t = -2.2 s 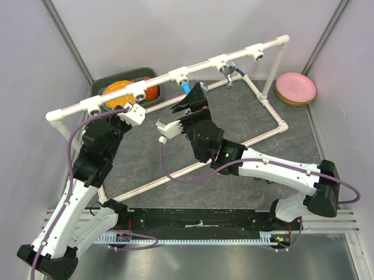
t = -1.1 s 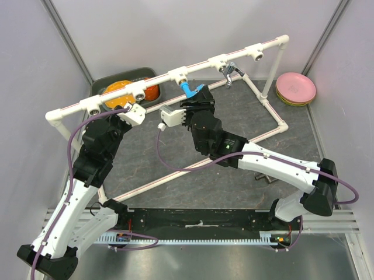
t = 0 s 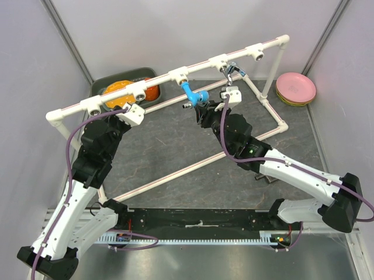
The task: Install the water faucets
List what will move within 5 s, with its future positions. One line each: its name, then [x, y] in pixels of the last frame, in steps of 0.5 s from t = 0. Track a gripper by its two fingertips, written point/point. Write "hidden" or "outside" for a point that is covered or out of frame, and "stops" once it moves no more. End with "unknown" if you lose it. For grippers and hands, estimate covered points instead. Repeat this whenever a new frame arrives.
chrome faucet: [232, 72] [232, 72] [232, 72] [232, 72] [232, 72] [238, 75] stops
robot's right gripper: [195, 104]/[202, 103] [203, 111]/[222, 94] [199, 109]/[207, 88] [193, 100]/[197, 88] [189, 100]/[194, 93] [191, 102]/[196, 102] [192, 96]/[198, 101] [201, 99]/[220, 98] [205, 115]/[220, 94] [204, 111]/[203, 93] [201, 102]/[200, 97]

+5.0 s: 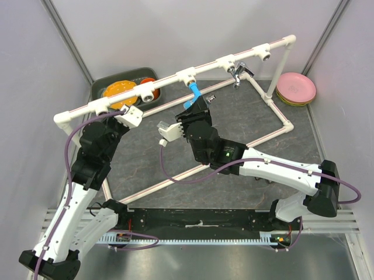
robot's left gripper: [119, 109]/[119, 109] [115, 107]/[122, 111] [113, 107]/[127, 117] [109, 104]/[124, 114] [100, 91]/[117, 102] [113, 88]/[123, 97] [118, 91]/[120, 92] stops
robot's right gripper: [201, 102]/[200, 96] [200, 100]/[200, 100] [199, 100]/[199, 99] [197, 100]/[197, 99] [197, 100]/[197, 99] [197, 99]/[197, 98] [193, 99]/[195, 96] [203, 110]/[214, 89] [201, 107]/[200, 93] [202, 94]/[202, 90] [200, 96]/[202, 91]

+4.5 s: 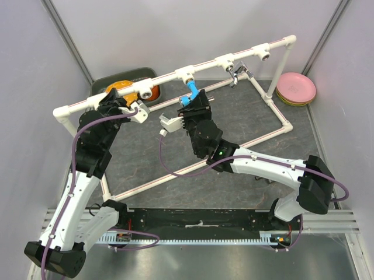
robot's right gripper: [202, 94]/[202, 90] [200, 96]/[202, 91] [194, 100]/[202, 96] [193, 98]/[201, 96] [190, 102]/[212, 89] [188, 109]/[201, 94] [192, 95]/[197, 90] [194, 95]/[198, 92] [194, 94]/[199, 94] [198, 93]/[201, 95] [219, 82]/[241, 80]

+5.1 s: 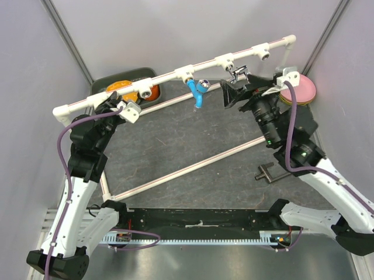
robot's left gripper: [118, 93]/[121, 95] [119, 93]/[120, 94] [119, 94]/[119, 94] [119, 94]/[119, 94] [120, 96]/[120, 96] [120, 97]/[120, 97] [120, 97]/[120, 97] [121, 98]/[121, 98] stops
robot's right gripper: [222, 80]/[246, 75] [209, 100]/[221, 76] [204, 104]/[196, 88] [206, 98]/[197, 82] [204, 96]/[195, 81] [203, 97]/[197, 81] [197, 100]/[210, 83] [193, 102]/[213, 95] [198, 93]/[220, 74] [199, 109]/[207, 84] [196, 106]/[200, 84]

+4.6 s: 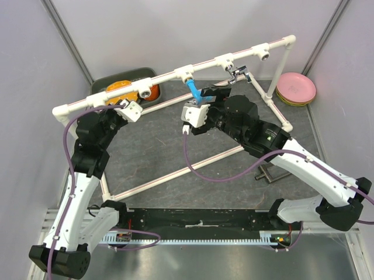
robot's left gripper: [122, 100]/[122, 100] [119, 100]/[120, 100] [117, 102]/[125, 108] [100, 95]/[117, 106] [108, 87]/[125, 102] [109, 82]/[125, 96] [119, 87]/[121, 90] [118, 86]/[122, 91] [118, 86]/[123, 91] [121, 88]/[126, 94] [119, 85]/[124, 91]
robot's right gripper: [201, 110]/[207, 86] [193, 102]/[197, 81] [192, 101]/[197, 80] [191, 104]/[196, 83] [191, 103]/[197, 83] [191, 103]/[197, 82] [192, 102]/[198, 84] [193, 93]/[196, 87] [189, 95]/[195, 91] [190, 95]/[195, 98] [201, 89]/[214, 92]

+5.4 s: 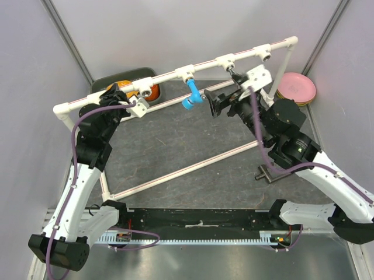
robot's right gripper: [205, 90]/[230, 75] [203, 121]/[201, 101] [201, 111]/[192, 96] [202, 95]/[198, 86] [200, 94]/[197, 86] [197, 99]/[201, 89] [202, 78]/[204, 77] [187, 105]/[200, 83] [200, 109]/[191, 93] [197, 98]/[190, 87] [193, 93]/[189, 87]

